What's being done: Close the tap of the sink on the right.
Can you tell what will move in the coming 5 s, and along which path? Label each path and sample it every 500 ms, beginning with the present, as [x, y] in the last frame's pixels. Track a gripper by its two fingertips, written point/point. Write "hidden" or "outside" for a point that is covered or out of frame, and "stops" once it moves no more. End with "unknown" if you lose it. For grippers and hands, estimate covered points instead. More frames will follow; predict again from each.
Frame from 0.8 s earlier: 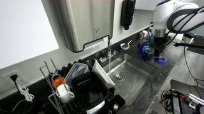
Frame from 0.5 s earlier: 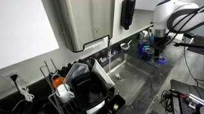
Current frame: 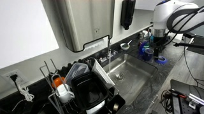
gripper: [159, 52]/[156, 59] [145, 53]/[143, 59] [130, 55]/[128, 61] [126, 54]/[124, 59] [126, 54]/[123, 59] [124, 54]/[121, 58] [122, 53]/[119, 58] [122, 52]/[119, 57] [122, 51]/[119, 57] [122, 50]/[120, 55] [122, 49]/[120, 55]

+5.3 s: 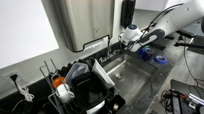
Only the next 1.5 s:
gripper: [122, 48]/[120, 54] [122, 48]/[120, 54] [125, 49]/[123, 55] [138, 54]/[136, 60]

